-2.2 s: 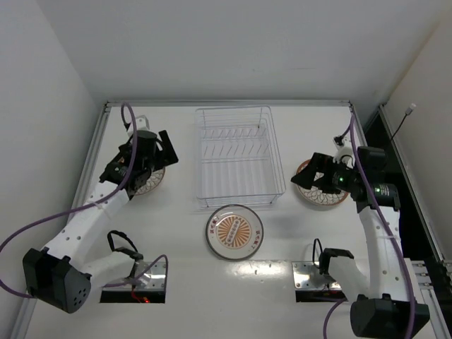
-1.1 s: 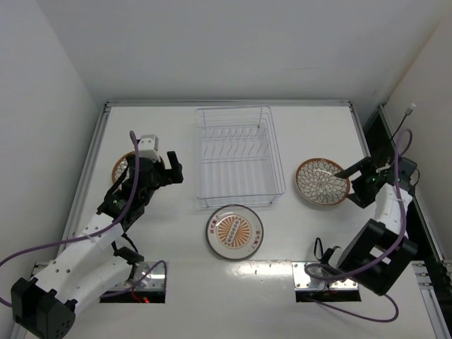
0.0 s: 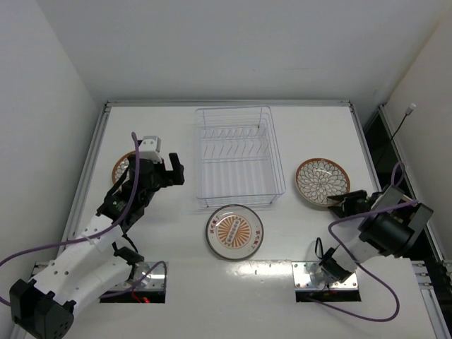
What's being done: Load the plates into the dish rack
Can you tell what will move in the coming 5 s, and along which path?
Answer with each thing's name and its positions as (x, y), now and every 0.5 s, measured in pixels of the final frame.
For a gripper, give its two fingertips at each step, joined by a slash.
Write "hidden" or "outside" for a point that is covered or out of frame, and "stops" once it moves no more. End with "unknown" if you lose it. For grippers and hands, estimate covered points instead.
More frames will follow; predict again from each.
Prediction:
brown-rimmed floral plate: (323, 182) (335, 163) (315, 118) (292, 112) (272, 119) (261, 122) (257, 124) (254, 128) (254, 132) stops
robot's right gripper: (329, 198)/(329, 204) (335, 192)/(335, 192) (336, 130)/(336, 130) (301, 128)/(301, 128) (283, 117)/(284, 117) (274, 119)/(275, 119) (267, 122)/(267, 122) (260, 131)/(260, 130) (254, 141)/(260, 139) (247, 124)/(273, 121) (258, 201)/(276, 204)

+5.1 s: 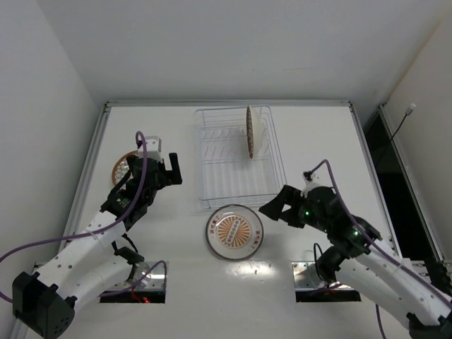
robot's left gripper: (151, 168)/(177, 167) (151, 168)/(177, 167) (149, 168)/(176, 167) (149, 168)/(175, 167) (148, 168)/(175, 167) (148, 169)/(175, 167) (165, 173)/(190, 177) (207, 198)/(222, 218) (221, 227)/(238, 249) (230, 237)/(243, 253) (234, 237)/(244, 248)
robot's right gripper: (261, 209)/(276, 214) (261, 231)/(272, 243) (259, 228)/(271, 242) (256, 226)/(262, 231) (258, 227)/(258, 227) (259, 225)/(259, 225) (261, 219)/(261, 219) (259, 214)/(259, 214) (257, 210)/(257, 210) stops

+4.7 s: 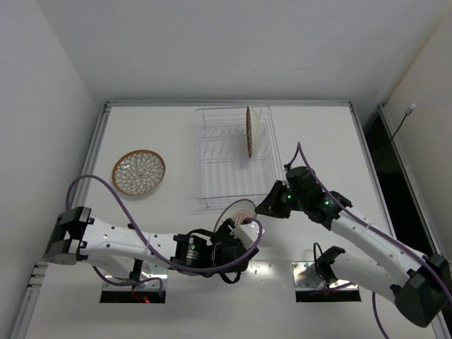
orange sunburst plate: (234, 225) (235, 224) (237, 223) (239, 223) (240, 225) (237, 224) (239, 217) (249, 170) (257, 123) (248, 118) (242, 123)
robot's left gripper: (231, 236)/(244, 249) (235, 239)/(241, 246) (237, 238)/(237, 238) (240, 240)/(240, 240) (239, 242)/(240, 245) (241, 241)/(252, 258) (227, 213)/(244, 236) (146, 169)/(174, 177) (137, 180)/(167, 185) (136, 183)/(166, 188) (127, 183)/(155, 185)
robot's right gripper: (256, 210)/(256, 210) (256, 210)/(256, 210) (256, 207)/(257, 207) (249, 215)/(254, 218) (253, 221)/(255, 222) (254, 221)/(255, 221) (257, 215)/(258, 215) (271, 161)/(272, 161) (272, 119)/(273, 119) (259, 111)/(259, 111) (250, 117)/(250, 116)

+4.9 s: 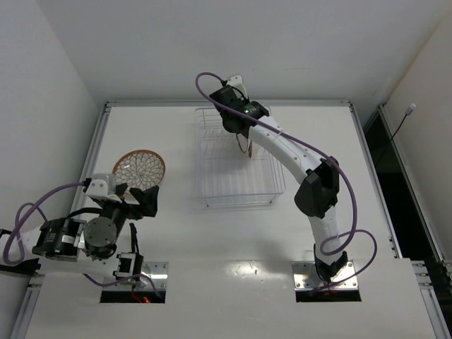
orange sunburst plate: (242, 124) (240, 123) (238, 122) (235, 125) (231, 131) stops
robot's left gripper: (128, 183)/(157, 186) (136, 184)/(166, 188) (132, 184)/(162, 187) (133, 184)/(162, 187) (135, 184)/(165, 188) (135, 184)/(166, 188) (138, 184)/(169, 188) (161, 171)/(196, 176) (165, 141)/(196, 144) (149, 143)/(175, 141) (146, 160)/(169, 160)
robot's right gripper: (250, 117)/(250, 117) (250, 114)/(250, 114) (245, 112)/(245, 112) (242, 118)/(242, 118) (238, 127)/(239, 127) (225, 139)/(244, 136) (243, 126)/(272, 123) (260, 153)/(288, 148) (264, 161)/(292, 155) (268, 164)/(296, 158) (270, 166)/(297, 161)

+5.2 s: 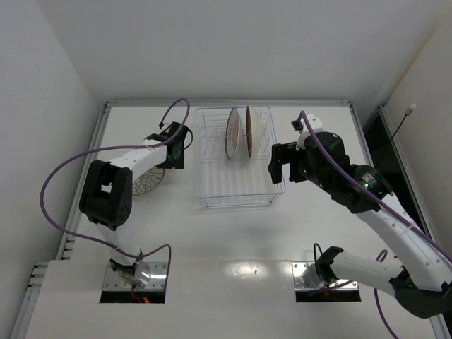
brown-rimmed floral plate: (138, 172) (137, 173) (131, 175) (133, 172) (157, 134) (196, 99) (218, 110) (218, 118) (218, 125) (216, 131) (215, 133)
robot's left gripper: (148, 166)/(170, 167) (147, 180)/(166, 182) (155, 181)/(158, 182) (151, 183)/(151, 183) (168, 126)/(168, 126) (205, 88)/(206, 88) (223, 108)/(223, 108) (222, 118)/(223, 118) (221, 120)/(221, 120) (218, 126)/(218, 126) (216, 124)/(228, 121)
robot's right gripper: (270, 166)/(298, 161) (270, 166)/(298, 161) (274, 164)/(302, 159) (275, 165)/(303, 160) (277, 166)/(305, 161) (284, 170)/(312, 166) (285, 175)/(313, 170) (285, 176)/(313, 172) (285, 177)/(313, 173) stops

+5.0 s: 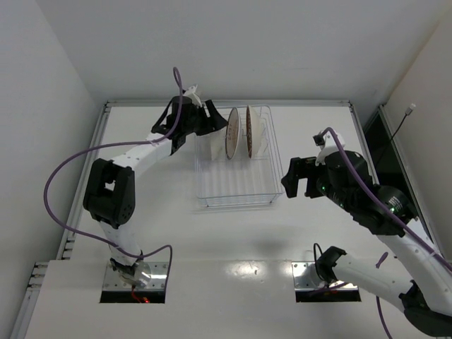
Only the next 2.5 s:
robot's left gripper: (216, 125)/(227, 122) (213, 123)/(229, 119) (193, 117)/(212, 121) (169, 151)/(191, 154) (162, 153)/(185, 155) (159, 151)/(182, 152)
robot's right gripper: (283, 179)/(311, 175) (283, 178)/(310, 174) (281, 179)/(308, 174) (287, 178)/(315, 173) (280, 173)/(308, 170) (271, 173)/(298, 170)

